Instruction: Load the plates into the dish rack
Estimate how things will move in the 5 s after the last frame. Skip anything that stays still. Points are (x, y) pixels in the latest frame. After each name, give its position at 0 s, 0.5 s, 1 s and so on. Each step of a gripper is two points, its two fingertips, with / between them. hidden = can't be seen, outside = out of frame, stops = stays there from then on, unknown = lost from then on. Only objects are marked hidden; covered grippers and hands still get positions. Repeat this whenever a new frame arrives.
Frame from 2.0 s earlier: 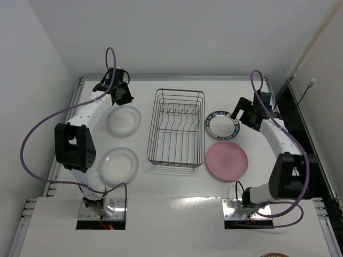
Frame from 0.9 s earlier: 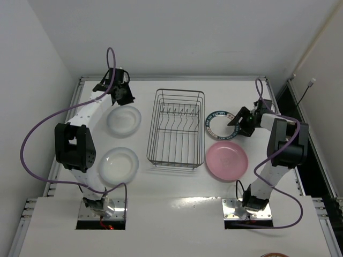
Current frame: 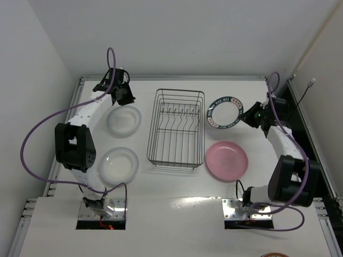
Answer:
white plate with green lettered rim: (225, 112) (220, 104) (205, 107) (206, 109) (201, 110) (198, 116) (198, 121) (198, 121) (197, 118) stops
pink plate: (227, 161) (227, 161) (227, 161) (227, 161) (227, 161) (227, 161) (227, 161) (227, 161) (227, 161) (227, 159) (224, 151)
robot's right gripper: (239, 117)/(239, 117) (234, 106)/(234, 106) (216, 107)/(216, 107) (216, 107)/(216, 107) (211, 108)/(211, 108) (203, 107)/(205, 107) (211, 97)/(227, 99) (242, 125)/(255, 132) (239, 150)/(251, 158) (230, 166)/(240, 175) (230, 166)/(230, 166)

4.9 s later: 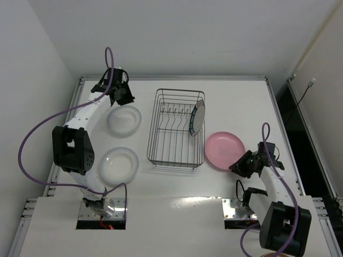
pink plate: (225, 150) (220, 151) (218, 151) (224, 142) (229, 118) (221, 94) (199, 96) (189, 95) (185, 96) (188, 94) (190, 101)
robot's left gripper: (134, 101)/(134, 101) (134, 101)/(134, 101) (134, 101)/(134, 101) (134, 101)/(134, 101) (136, 102)/(136, 102) (136, 102)/(136, 102) (136, 102)/(136, 102) (136, 102)/(136, 102) (136, 102)/(136, 102) (136, 102)/(136, 102) (141, 101)/(141, 101)
robot's right gripper: (230, 167)/(231, 169) (229, 164)/(230, 166) (227, 162)/(230, 165) (229, 163)/(229, 163) (259, 129)/(259, 129) (237, 107)/(237, 107) (216, 106)/(216, 106) (206, 102)/(206, 102) (202, 105)/(202, 105) (204, 102)/(204, 102) (206, 111)/(206, 111)

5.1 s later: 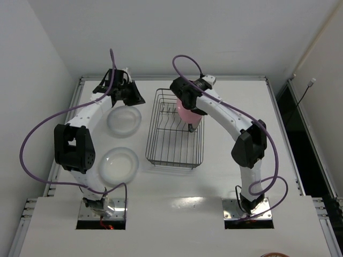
pink plate: (190, 103) (190, 97) (189, 88) (189, 89) (191, 94) (195, 99) (193, 105) (194, 100) (193, 103) (191, 104) (182, 111)
robot's left gripper: (144, 102)/(145, 102) (147, 112)/(153, 110) (151, 112)/(155, 111) (155, 113)/(155, 113) (154, 117)/(154, 117) (154, 119)/(155, 119) (150, 126)/(157, 121) (150, 125)/(157, 120) (156, 122)/(157, 121) stops
robot's right gripper: (206, 111)/(206, 111) (204, 100)/(204, 100) (207, 97)/(207, 97) (207, 99)/(208, 99) (209, 103)/(209, 103) (212, 107)/(212, 107) (209, 108)/(209, 108) (210, 103)/(210, 103) (209, 106)/(209, 106) (207, 107)/(207, 107) (194, 120)/(194, 120)

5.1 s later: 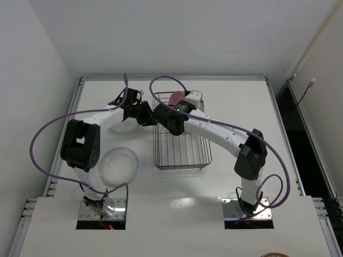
pink plate: (180, 113) (192, 109) (202, 107) (199, 106) (192, 106) (192, 103) (199, 101) (196, 102) (190, 107) (188, 115) (188, 115)
robot's right gripper: (196, 123)/(196, 123) (213, 118)/(213, 118) (217, 117)/(217, 117) (216, 110)/(216, 110) (199, 110)/(199, 110) (201, 105)/(201, 105) (210, 103)/(210, 103) (205, 104)/(205, 104) (195, 111)/(195, 111) (187, 122)/(193, 121) (183, 105)/(201, 104)

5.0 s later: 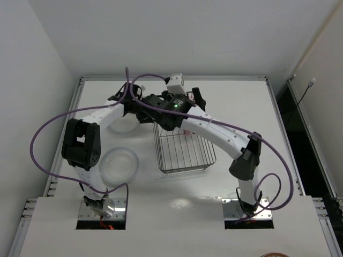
translucent white plate: (123, 119) (124, 120) (126, 121) (126, 121) (124, 121) (124, 121) (124, 121) (124, 122) (125, 119) (133, 114) (133, 112)
robot's left gripper: (155, 121)/(160, 118) (133, 108)/(142, 106) (130, 123)/(139, 123) (130, 122)/(139, 122) (126, 119)/(134, 119) (131, 115)/(140, 115) (136, 121)/(144, 121) (134, 125)/(138, 125) (134, 120)/(137, 120) (134, 102)/(134, 102) (133, 103)/(133, 103)
robot's right gripper: (185, 103)/(204, 102) (207, 127)/(225, 125) (217, 126)/(238, 127) (216, 125)/(237, 126) (215, 126)/(235, 126) (212, 127)/(232, 127) (210, 127)/(230, 126) (210, 127)/(230, 126) (210, 127)/(230, 126) (209, 128)/(228, 127) (207, 127)/(227, 126)

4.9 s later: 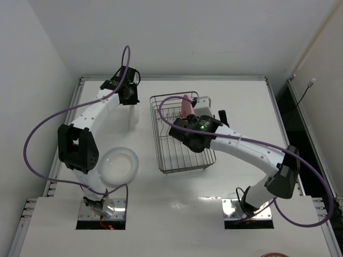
translucent white plate: (133, 114) (139, 108) (158, 104) (176, 108) (184, 114) (182, 115) (180, 117) (174, 119) (170, 119) stops
robot's left gripper: (134, 103)/(134, 103) (132, 80)/(132, 80) (152, 84)/(152, 84) (171, 91)/(171, 91) (179, 101)/(179, 101) (178, 101)/(178, 101) (177, 102)/(177, 102) (173, 107)/(184, 101) (177, 98)/(187, 92) (173, 103)/(183, 98) (153, 101)/(153, 101)
robot's right gripper: (207, 127)/(227, 126) (212, 124)/(233, 124) (218, 123)/(240, 124) (220, 124)/(241, 125) (222, 124)/(244, 126) (224, 125)/(246, 127) (224, 126)/(246, 128) (223, 127)/(245, 128) (223, 128)/(245, 128) stops

